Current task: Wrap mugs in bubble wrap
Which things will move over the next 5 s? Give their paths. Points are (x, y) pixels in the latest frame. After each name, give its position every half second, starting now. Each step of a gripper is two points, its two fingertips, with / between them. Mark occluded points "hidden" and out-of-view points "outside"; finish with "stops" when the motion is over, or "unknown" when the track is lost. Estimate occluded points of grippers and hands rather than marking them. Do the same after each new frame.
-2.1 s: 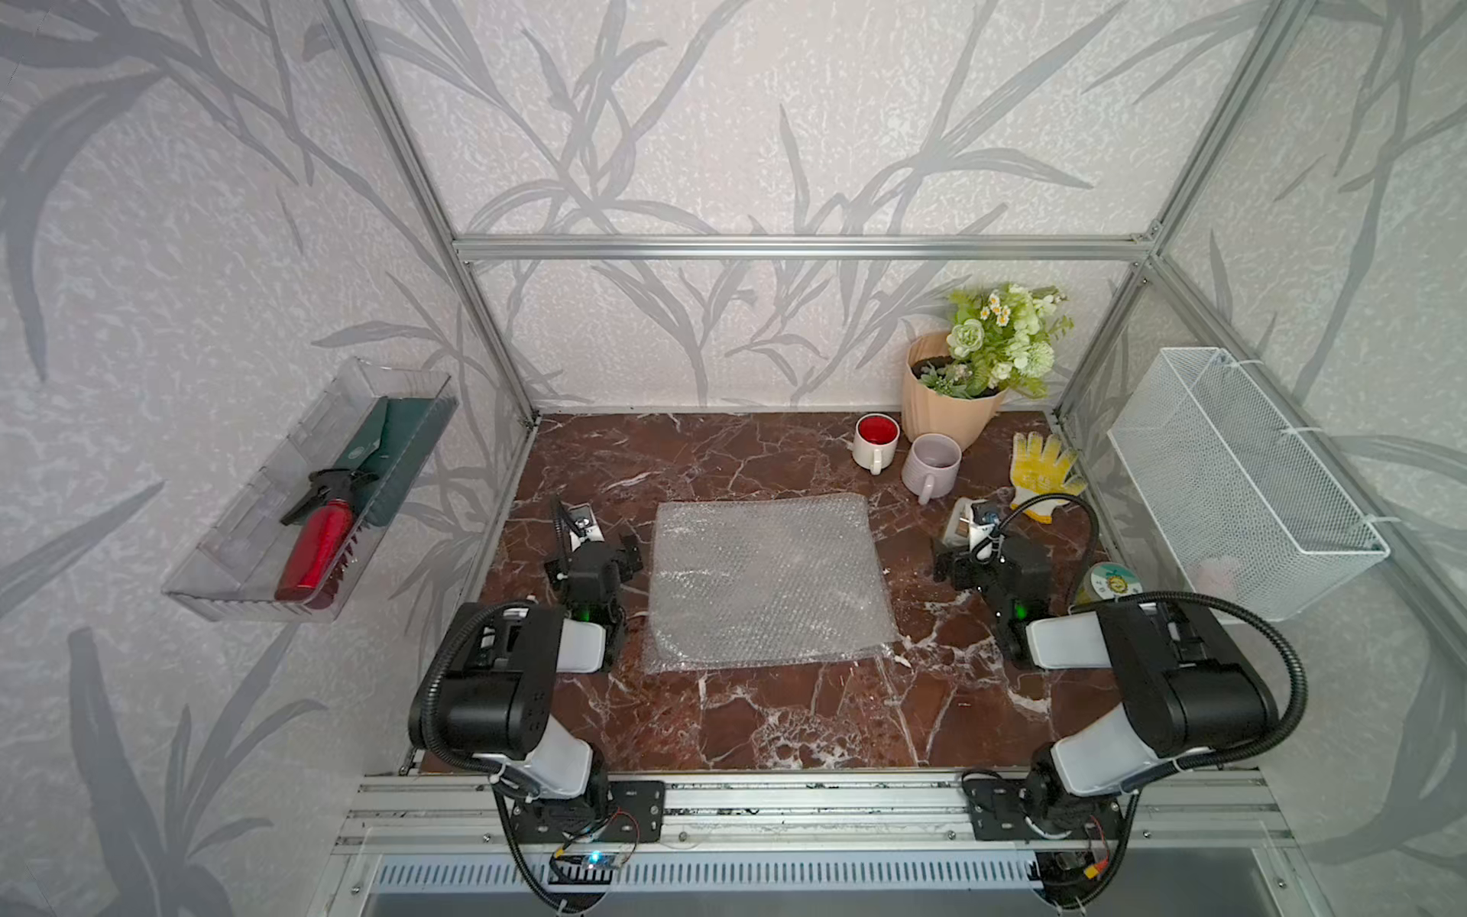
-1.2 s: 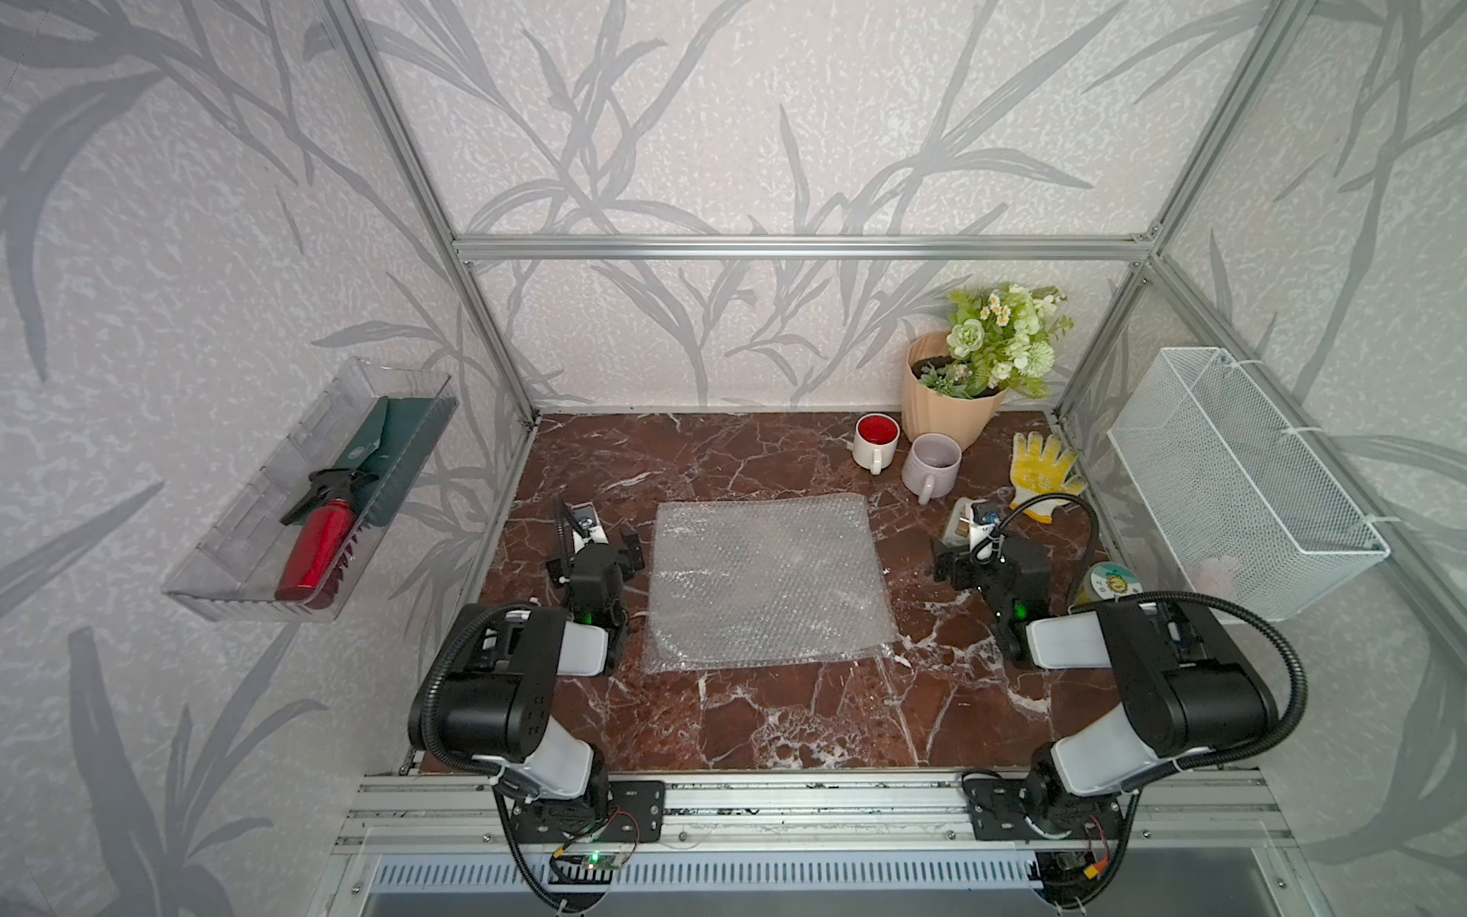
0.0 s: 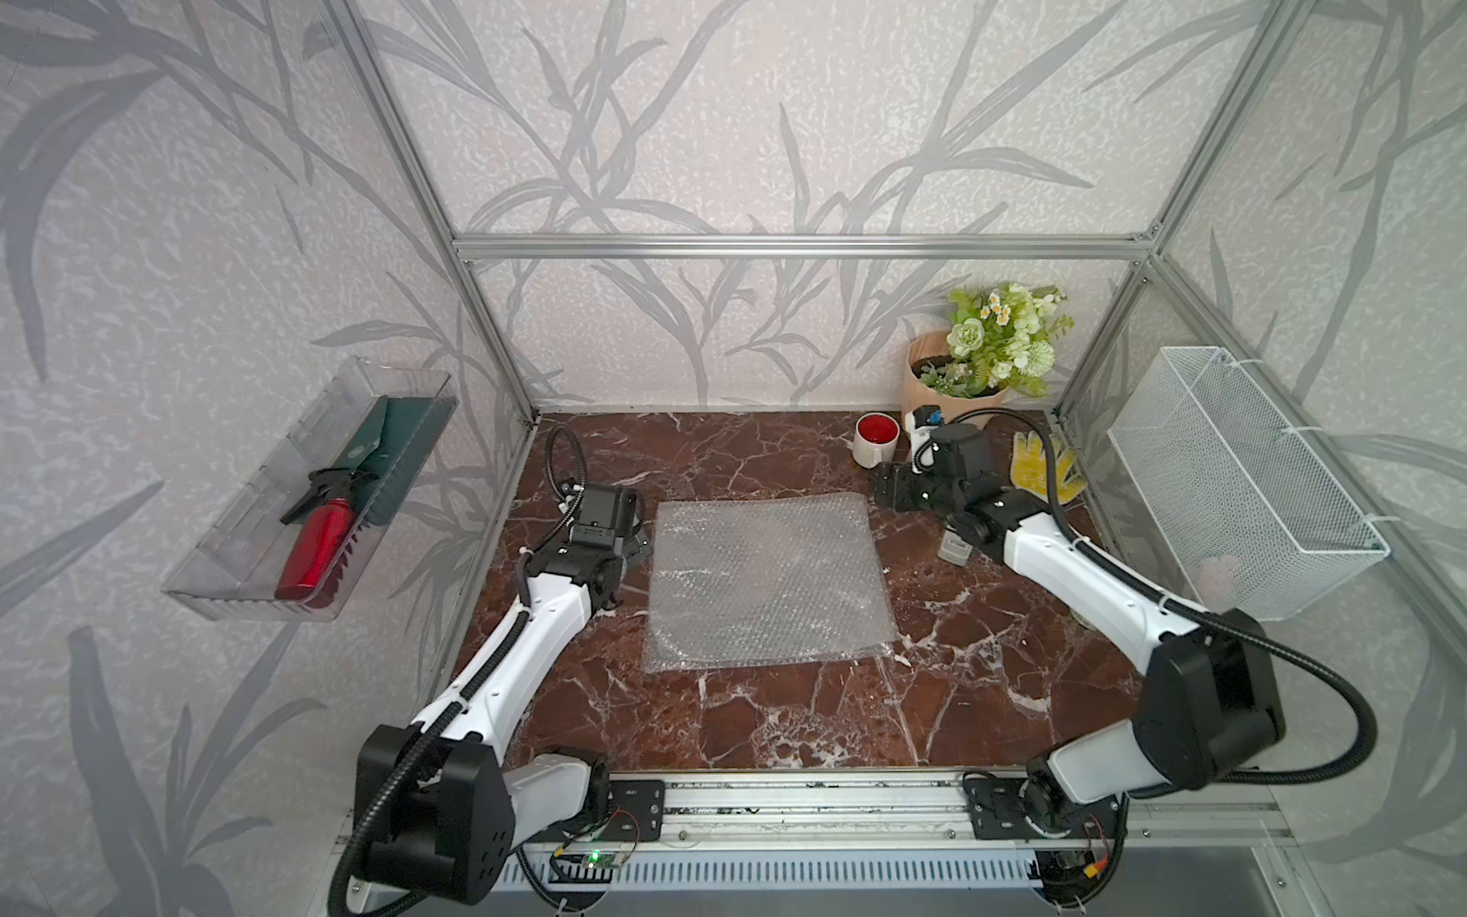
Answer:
white mug with red interior: (876, 442) (876, 442) (876, 442) (876, 442) (873, 440) (873, 440) (869, 437) (847, 441) (825, 507) hidden hidden
robot's left gripper: (577, 563)/(627, 536) (597, 570)/(650, 542) (615, 561)/(666, 534) (608, 550)/(660, 523) (603, 555)/(655, 528) (597, 574)/(647, 540) (620, 600)/(667, 567) (634, 609)/(679, 576) (645, 621)/(688, 589) (633, 621)/(677, 588) (633, 617)/(676, 585)
robot's right gripper: (871, 473)/(912, 472) (855, 457)/(889, 455) (862, 455)/(891, 455) (865, 447)/(888, 448) (866, 455)/(884, 456) (871, 453)/(878, 454) (867, 459)/(875, 458) (853, 451)/(862, 450) (817, 547)/(827, 546) (771, 571)/(780, 570) (761, 575)/(771, 574)

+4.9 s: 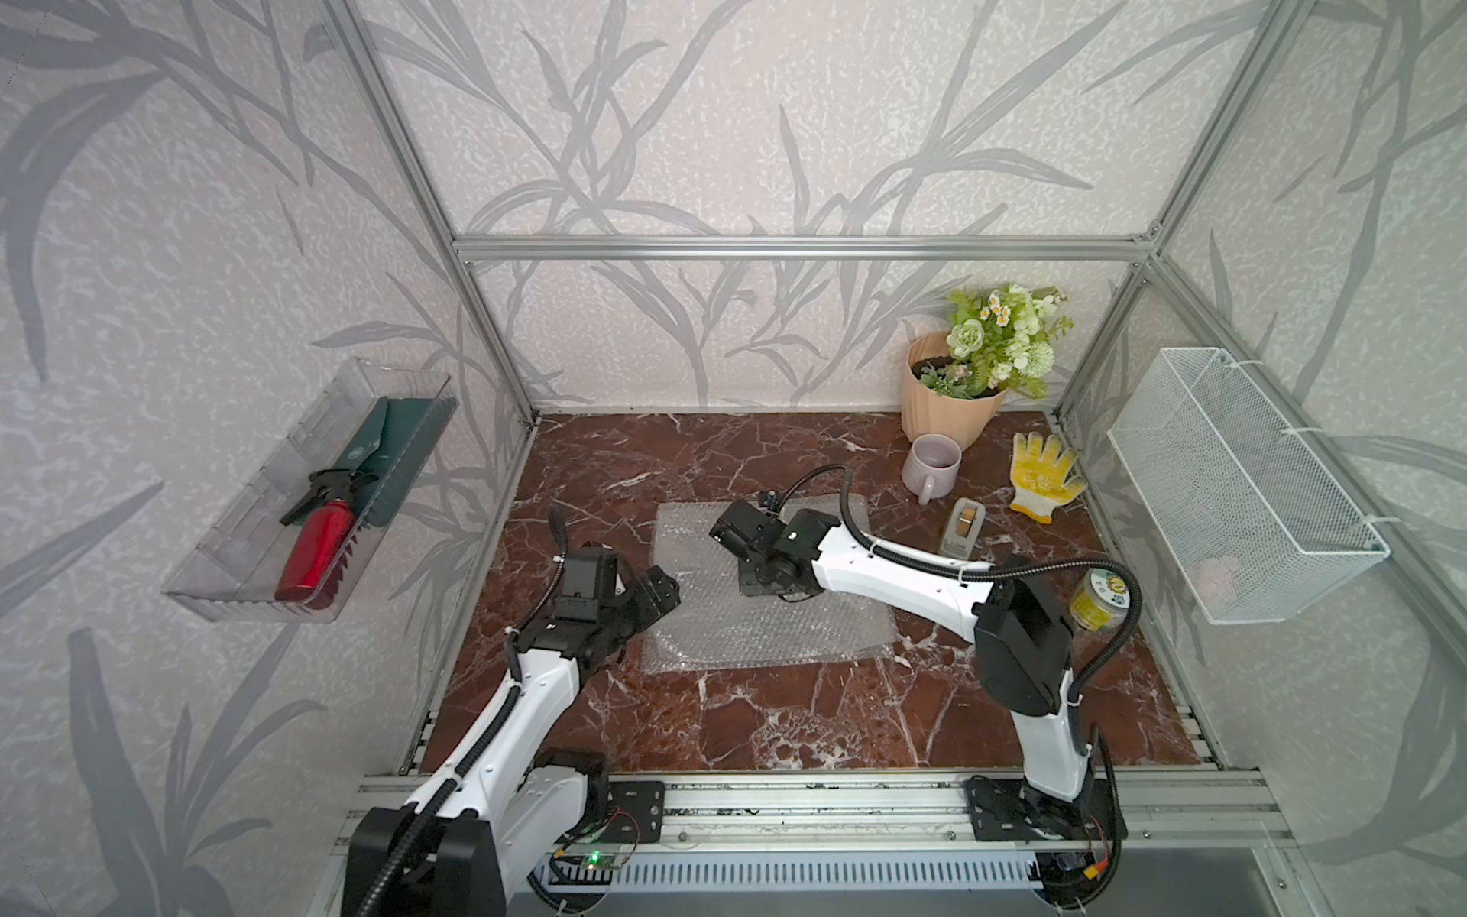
robot's left gripper: (633, 617)/(676, 585) (632, 619)/(676, 586) (631, 623)/(674, 588) (639, 593)/(683, 565) (715, 549)/(768, 539) (746, 539)/(798, 532) (743, 539)/(796, 532) (733, 551)/(786, 542) (731, 550)/(784, 541) (727, 548)/(780, 539) (712, 551)/(765, 537)
robot's right gripper: (761, 574)/(771, 574) (762, 587)/(771, 587) (749, 590)/(778, 590) (776, 559)/(809, 556) (859, 521)/(883, 523) (846, 504)/(873, 507) (838, 504)/(870, 510) (832, 504)/(855, 510) (834, 497)/(850, 500) (841, 500)/(844, 501) (798, 522)/(801, 521)

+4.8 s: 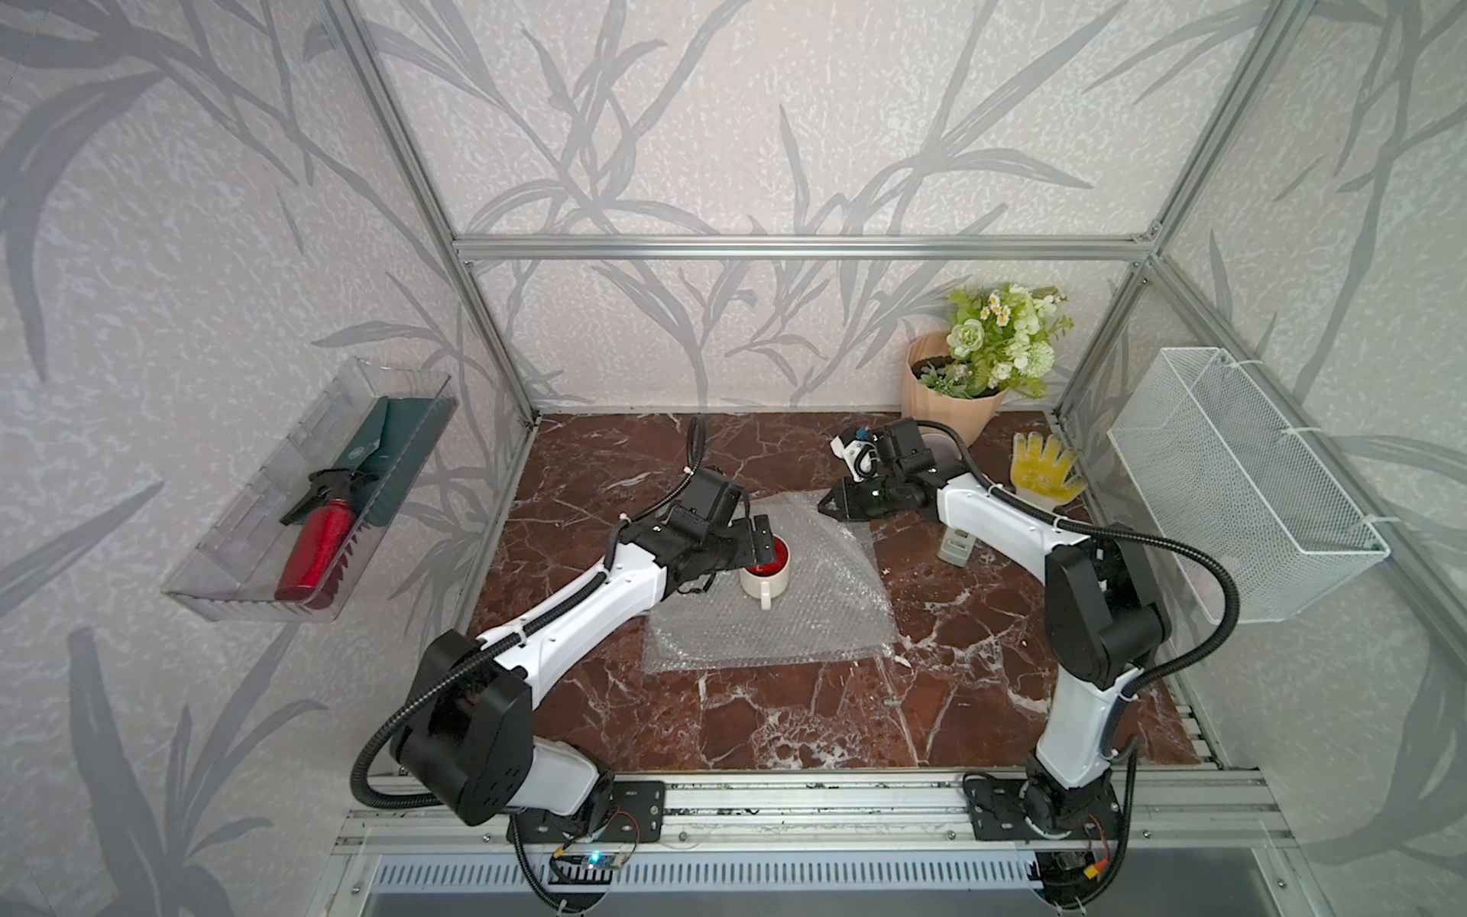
robot's left gripper: (719, 551)/(772, 539) (700, 557)/(750, 537) (710, 562)/(753, 538) (720, 577)/(760, 553) (722, 583)/(761, 560) (723, 585)/(762, 563) stops
robot's right gripper: (818, 508)/(821, 508) (775, 541)/(778, 540) (761, 568)/(764, 567) (758, 574)/(764, 572) (758, 577)/(767, 573) (786, 573)/(800, 567) (859, 620)/(888, 612) (856, 629)/(885, 619) (867, 627)/(874, 625) (850, 615)/(851, 614) (808, 579)/(809, 579)

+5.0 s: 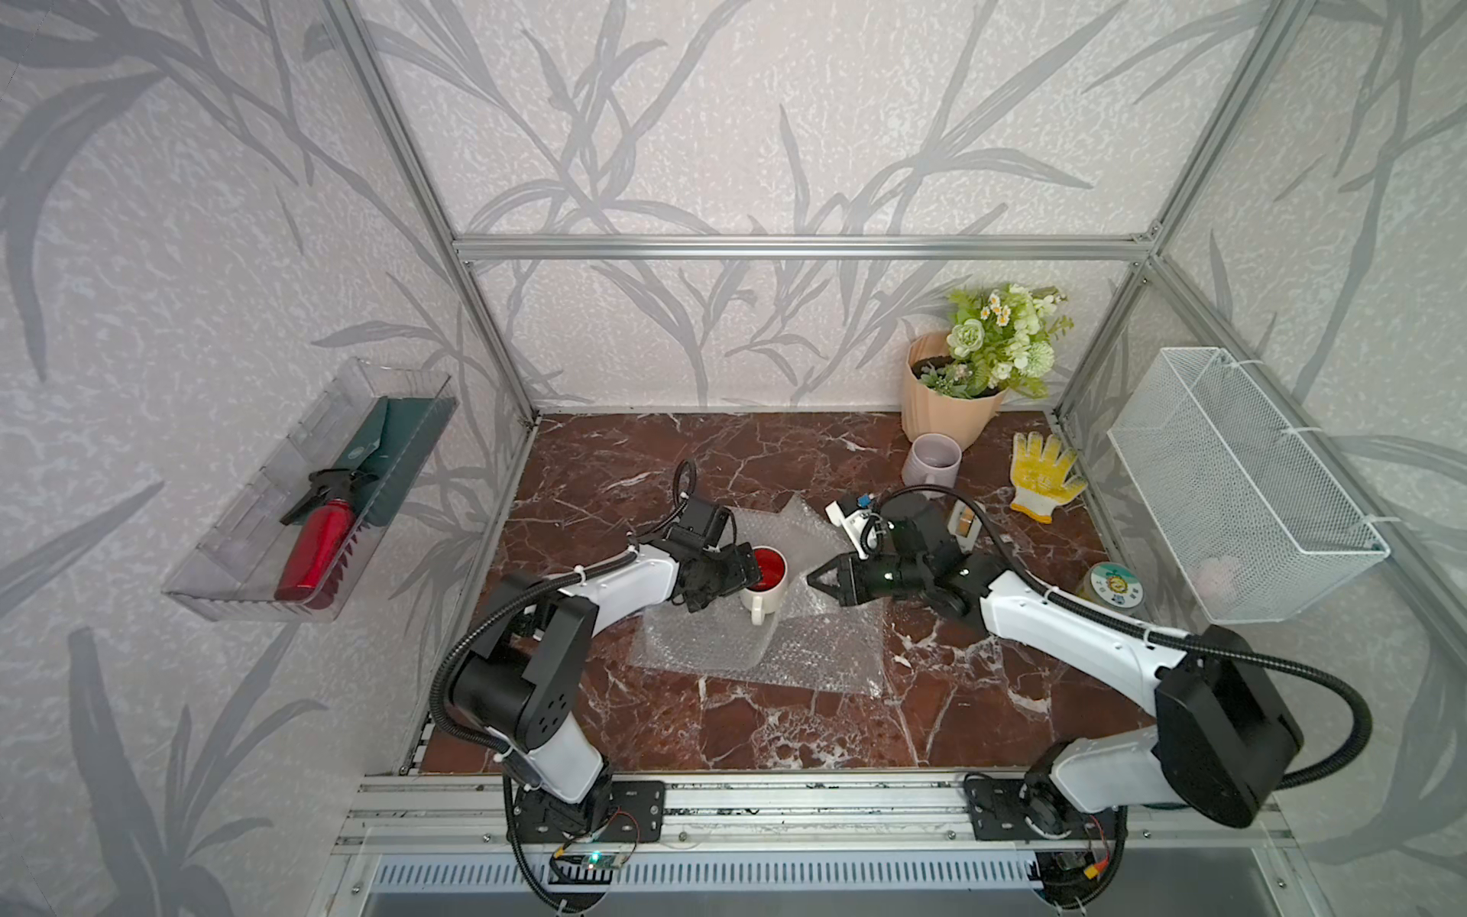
robot's left gripper: (716, 593)/(758, 572) (715, 593)/(758, 573) (716, 567)/(762, 550) (722, 563)/(767, 548) (726, 566)/(771, 551) (725, 570)/(771, 555) stops
robot's right gripper: (808, 579)/(809, 579) (780, 560)/(781, 560) (867, 564)/(900, 565) (869, 554)/(899, 561) (857, 553)/(880, 561) (857, 540)/(878, 548) (852, 542)/(870, 550) (856, 542)/(863, 545) (853, 516)/(854, 516) (838, 516)/(839, 516) (797, 540)/(798, 540)

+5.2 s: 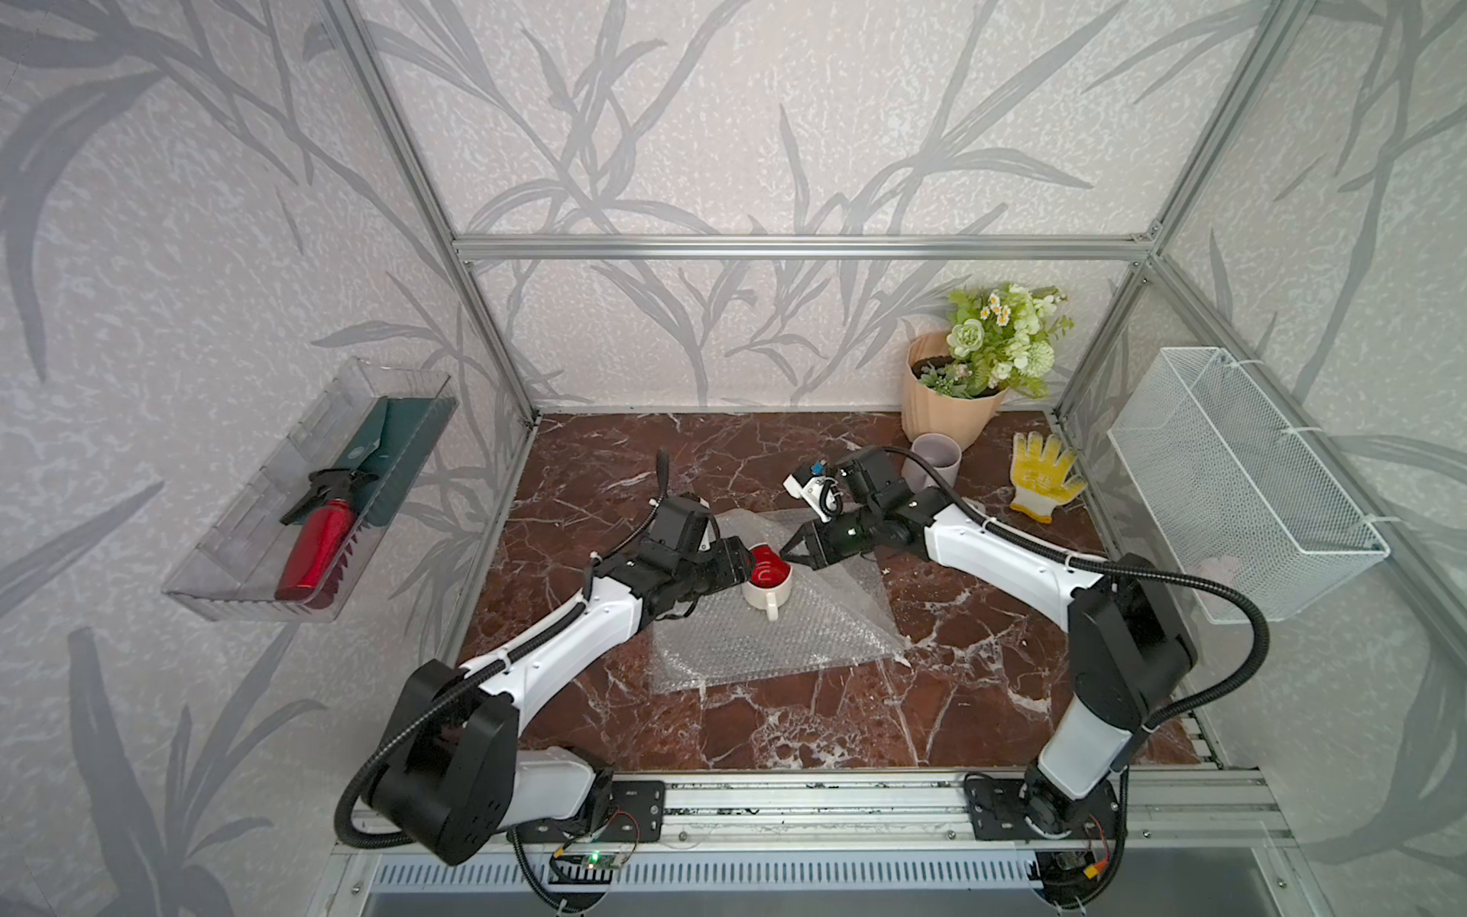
robot's right gripper: (781, 556)/(783, 555) (769, 588)/(770, 588) (766, 596)/(767, 595) (763, 599)/(767, 597) (781, 594)/(794, 586) (845, 635)/(883, 615) (866, 646)/(892, 633) (862, 633)/(863, 632) (796, 575)/(798, 575) (767, 561)/(770, 561) (765, 567)/(769, 567)

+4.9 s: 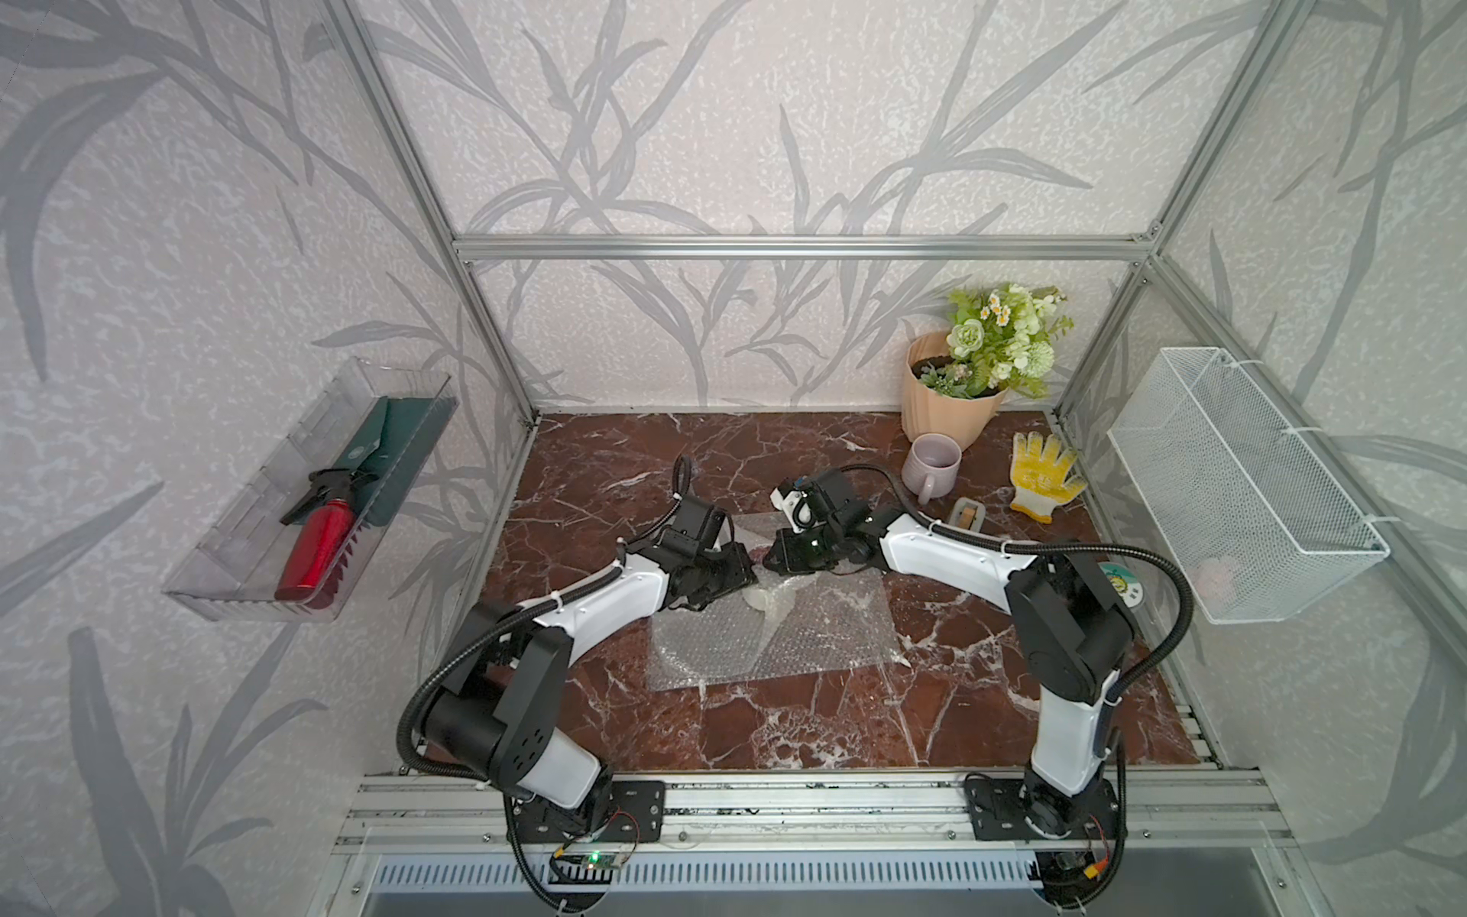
robot's left gripper: (730, 583)/(757, 571) (736, 575)/(766, 562) (737, 588)/(764, 576) (735, 589)/(763, 577) (726, 586)/(756, 573) (651, 593)/(685, 573) (659, 642)/(689, 623) (684, 624)/(699, 615) (701, 612)/(702, 611) (751, 567)/(752, 567) (762, 550)/(763, 550)
robot's right gripper: (764, 564)/(767, 564) (764, 570)/(769, 569) (761, 567)/(769, 567) (780, 553)/(815, 542) (768, 579)/(805, 566) stops

